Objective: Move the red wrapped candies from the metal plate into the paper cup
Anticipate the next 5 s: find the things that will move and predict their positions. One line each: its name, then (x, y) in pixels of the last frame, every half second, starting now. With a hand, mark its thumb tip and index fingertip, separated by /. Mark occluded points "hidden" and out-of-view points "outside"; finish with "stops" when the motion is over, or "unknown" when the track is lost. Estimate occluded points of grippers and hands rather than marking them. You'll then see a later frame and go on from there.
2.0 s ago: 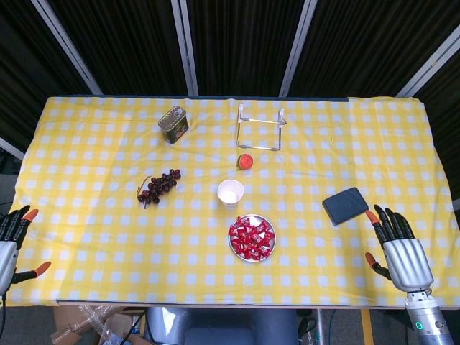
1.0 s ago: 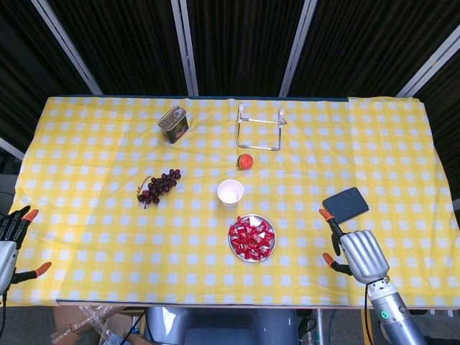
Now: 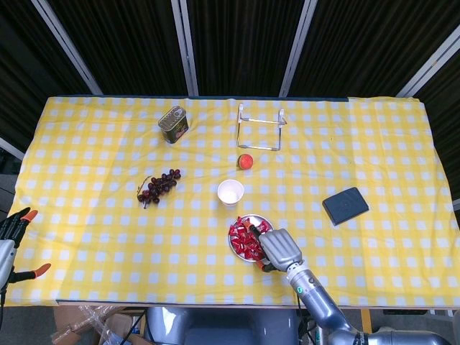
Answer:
red wrapped candy: (233, 231) (233, 230) (232, 231) (224, 236) stops
red wrapped candy: (248, 240) (248, 241) (247, 242) (244, 238) (242, 230) (233, 213) (227, 197) (230, 193) (229, 198) stops
red wrapped candy: (247, 225) (248, 228) (248, 235) (247, 232) (245, 223) (237, 205) (232, 189) (235, 186) (234, 189) (231, 194) (231, 195)
right robot hand: (257, 262)/(245, 222) (256, 256)/(249, 224) (253, 251)/(250, 232) (249, 242)/(246, 229) (246, 231)/(243, 218) (238, 214)/(235, 200) (233, 198)/(230, 185) (236, 194)/(233, 181) (236, 195)/(233, 182) (236, 193)/(231, 181) (234, 196)/(227, 179)

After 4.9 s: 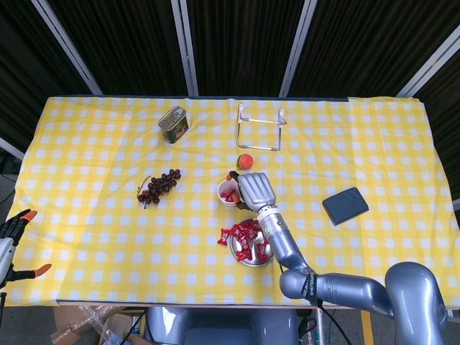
red wrapped candy: (262, 251) (262, 251) (262, 251) (262, 251) (262, 251) (262, 249) (262, 249) (261, 246) (260, 243) (257, 235) (248, 220)
red wrapped candy: (255, 226) (255, 226) (255, 226) (255, 226) (255, 226) (255, 226) (257, 231) (259, 239) stops
right robot hand: (235, 195)/(228, 178) (234, 205)/(227, 184) (252, 233)/(243, 206) (265, 250)/(256, 216) (259, 262)/(253, 226) (262, 258)/(251, 218) (262, 257)/(257, 228) (260, 253)/(258, 238) (257, 248)/(257, 239) (253, 241)/(252, 233) (245, 226)/(244, 218)

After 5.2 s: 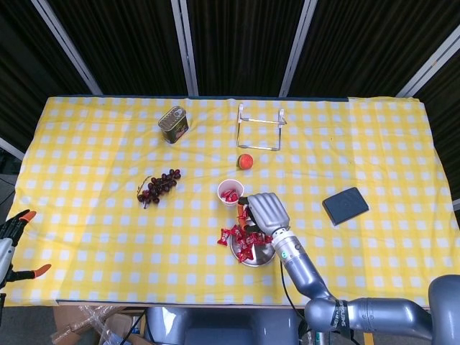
red wrapped candy: (244, 213) (234, 195) (230, 189) (228, 193) stops
red wrapped candy: (244, 233) (244, 233) (244, 233) (244, 233) (244, 233) (244, 233) (245, 233) (246, 236) (248, 238) (244, 222) (238, 198)
right robot hand: (241, 219)/(240, 211) (231, 200)/(230, 192) (227, 193)/(225, 185) (230, 193)/(224, 181) (229, 213)/(221, 190) (249, 243)/(239, 214) (259, 250)/(250, 221) (257, 248)/(249, 227) (253, 242)/(249, 232) (249, 226)/(246, 217) (243, 201)/(242, 193)

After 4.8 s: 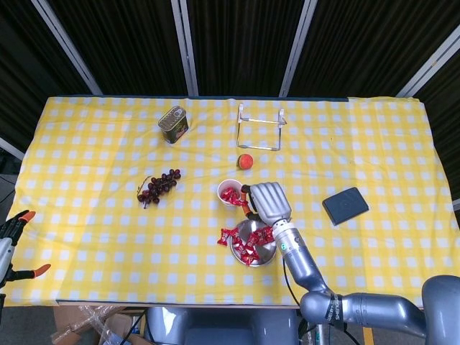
red wrapped candy: (239, 202) (236, 191) (234, 195) stops
red wrapped candy: (252, 241) (252, 241) (252, 241) (252, 241) (252, 241) (252, 241) (250, 239) (249, 238) (250, 235) (250, 229) (239, 210)
right robot hand: (244, 206)/(243, 197) (241, 193)/(239, 186) (239, 197)/(231, 175) (251, 229)/(243, 207) (258, 247)/(250, 225) (259, 251)/(252, 229) (258, 250)/(251, 228) (256, 246)/(249, 229) (255, 240)/(249, 227) (254, 233)/(249, 222) (242, 213)/(237, 203)

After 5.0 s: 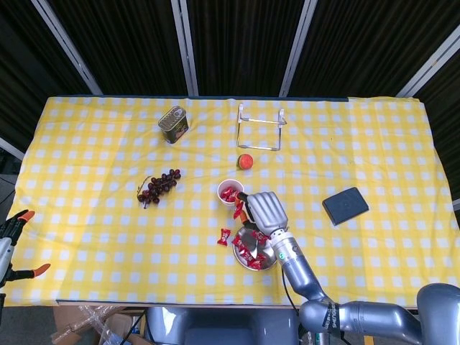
red wrapped candy: (239, 210) (232, 190) stops
red wrapped candy: (258, 236) (258, 236) (258, 236) (258, 236) (258, 236) (258, 236) (257, 236) (256, 236) (256, 239) (255, 240) (245, 219)
right robot hand: (242, 213)/(237, 203) (237, 193)/(232, 182) (238, 196)/(233, 179) (240, 211)/(235, 187) (253, 239)/(245, 212) (265, 250)/(257, 225) (266, 249)/(259, 226) (262, 248)/(256, 227) (259, 248)/(254, 231) (257, 245)/(255, 234) (247, 224)/(245, 213)

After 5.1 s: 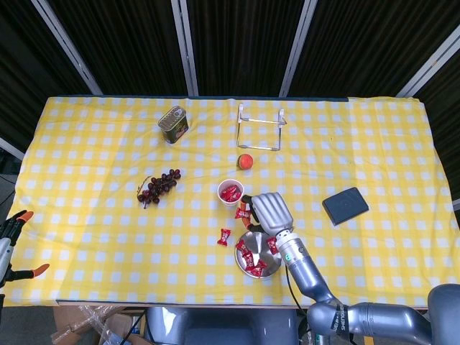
red wrapped candy: (243, 213) (236, 193) stops
right robot hand: (244, 218)/(243, 208) (239, 199)/(237, 188) (239, 196)/(233, 180) (236, 203)/(229, 179) (257, 237)/(249, 214) (265, 252)/(257, 226) (269, 251)/(263, 227) (271, 250)/(266, 226) (272, 250)/(267, 228) (268, 254)/(263, 232) (266, 255)/(261, 231)

